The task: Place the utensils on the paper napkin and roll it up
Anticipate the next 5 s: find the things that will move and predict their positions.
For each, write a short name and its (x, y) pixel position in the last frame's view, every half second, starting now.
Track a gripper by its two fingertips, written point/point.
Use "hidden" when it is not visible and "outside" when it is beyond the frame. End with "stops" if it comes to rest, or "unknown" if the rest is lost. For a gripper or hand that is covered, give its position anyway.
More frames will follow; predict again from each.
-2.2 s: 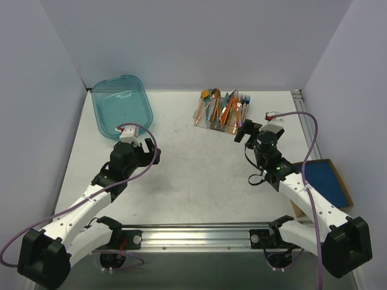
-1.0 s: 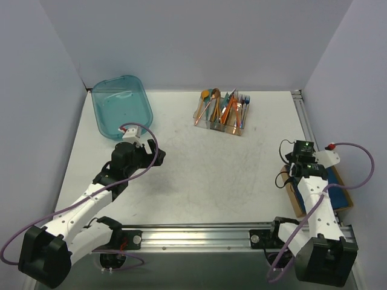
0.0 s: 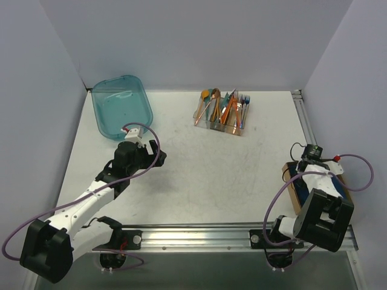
dark blue paper napkin: (320, 185) (322, 184) (309, 167) (258, 161) (222, 163) (210, 163) stops
left gripper: (153, 141)/(166, 155) (153, 141)/(166, 155) (154, 141)/(166, 155) (152, 140)/(165, 154) (150, 140)/(162, 153) (155, 139)/(166, 154) (179, 137)/(188, 153) (195, 136)/(201, 153) (194, 137)/(200, 155) (194, 137)/(199, 155) (190, 131)/(196, 148)
right gripper: (300, 172)/(305, 176) (304, 168)/(307, 171) (294, 156)/(297, 159) (246, 152)/(248, 155) (206, 155)/(209, 158) (201, 149)/(206, 153) (225, 122)/(232, 126) (234, 111)/(240, 112) (233, 112)/(239, 113) (235, 113)/(238, 114) (238, 107)/(241, 107)

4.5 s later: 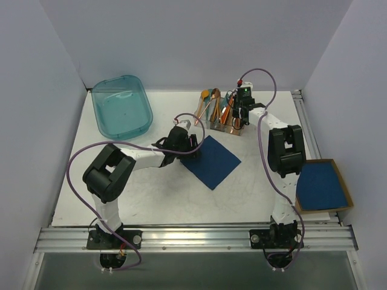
orange plastic fork: (236, 112) (240, 105) (231, 121) (218, 148) (213, 151) stops
left gripper: (194, 137)/(199, 155) (189, 130)/(196, 148) (184, 130)/(190, 147) (180, 135)/(186, 151) stops
right gripper: (235, 113)/(238, 114) (238, 106)/(241, 107) (229, 120)/(233, 121) (216, 145)/(220, 146) (211, 148)/(215, 149) (208, 150)/(214, 150) (210, 131)/(217, 131) (215, 112)/(222, 114) (216, 108)/(223, 109) (215, 110)/(222, 111) (216, 113)/(221, 113)

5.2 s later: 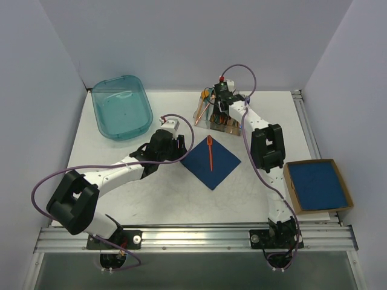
teal chopstick: (219, 111) (219, 111) (219, 109) (217, 121) (216, 135) (216, 149) (213, 153) stops
right gripper: (216, 113)/(220, 114) (216, 114)/(220, 114) (216, 112)/(220, 113) (214, 124)/(217, 124) (213, 137)/(216, 137) (214, 150)/(217, 150) (212, 153)/(215, 153) (213, 135)/(219, 136) (218, 111)/(224, 112) (216, 113)/(222, 114) (214, 115)/(219, 115)

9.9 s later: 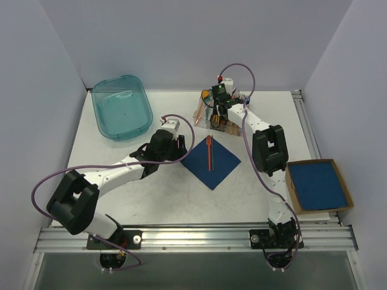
orange chopstick: (216, 110) (216, 110) (216, 110) (216, 110) (216, 110) (217, 110) (218, 106) hidden (213, 151) stops
right gripper: (214, 114)/(219, 114) (213, 115)/(218, 116) (212, 117)/(217, 118) (212, 118)/(216, 118) (214, 117)/(217, 118) (214, 117)/(217, 118) (216, 110)/(219, 111) (214, 119)/(217, 120) (212, 154)/(215, 154) (210, 156)/(214, 156) (208, 155)/(214, 155)

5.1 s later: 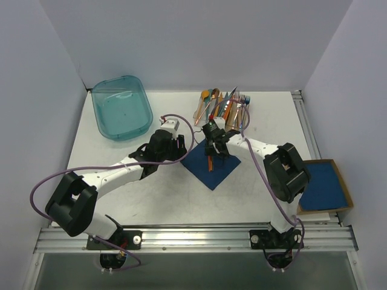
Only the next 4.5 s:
copper metal spoon: (207, 107) (207, 107) (207, 107) (207, 107) (207, 107) (207, 107) (207, 104) (210, 94) (217, 86) (218, 112)
right gripper: (207, 154)/(214, 155) (207, 110)/(214, 113) (202, 108)/(209, 111) (200, 110)/(206, 113) (200, 111)/(205, 114) (201, 112)/(204, 114) (201, 110)/(204, 112) (204, 103)/(207, 105) (211, 101)/(214, 102) (213, 130)/(217, 131)

